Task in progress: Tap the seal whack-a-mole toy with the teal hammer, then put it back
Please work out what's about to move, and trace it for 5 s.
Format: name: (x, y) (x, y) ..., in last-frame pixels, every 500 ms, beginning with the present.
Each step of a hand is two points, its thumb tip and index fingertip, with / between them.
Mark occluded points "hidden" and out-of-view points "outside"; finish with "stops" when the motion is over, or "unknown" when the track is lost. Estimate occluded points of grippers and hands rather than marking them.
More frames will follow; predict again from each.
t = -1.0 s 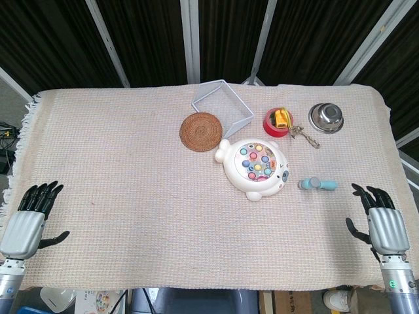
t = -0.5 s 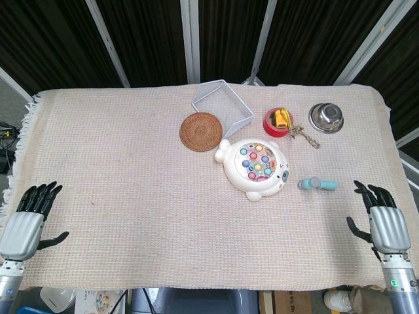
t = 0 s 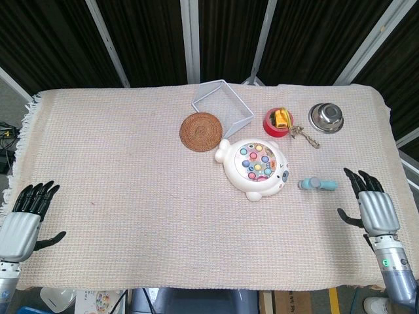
teal toy hammer: (317, 184) (317, 184) (317, 184) (317, 184) (317, 184) (317, 183) (317, 181) (316, 179) (315, 175) (291, 165) (279, 163)
right hand: (338, 209)/(344, 168) (327, 200)/(328, 164) (317, 196)/(316, 171) (316, 191)/(316, 176) (316, 188)/(316, 176) (316, 186)/(318, 175) (316, 185)/(318, 175) (316, 183)/(317, 173) (314, 179)/(316, 168) (292, 169)/(290, 156) (280, 167)/(276, 155)

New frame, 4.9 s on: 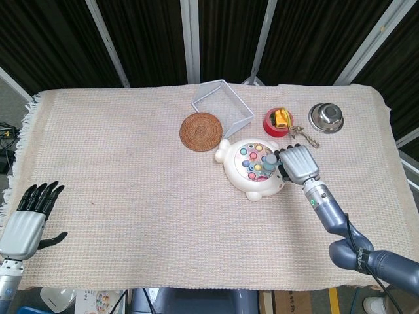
teal toy hammer: (279, 163) (280, 166) (279, 164) (281, 163) (297, 167) (320, 176) (327, 181) (330, 185) stops
right hand: (280, 166)/(276, 154) (282, 169)/(277, 157) (280, 167)/(276, 155) (283, 166)/(278, 154) (297, 171)/(294, 159) (319, 180)/(317, 168) (326, 185)/(326, 174) (326, 190)/(327, 177) (326, 191)/(326, 178) (326, 193)/(323, 170) (325, 194)/(321, 165)

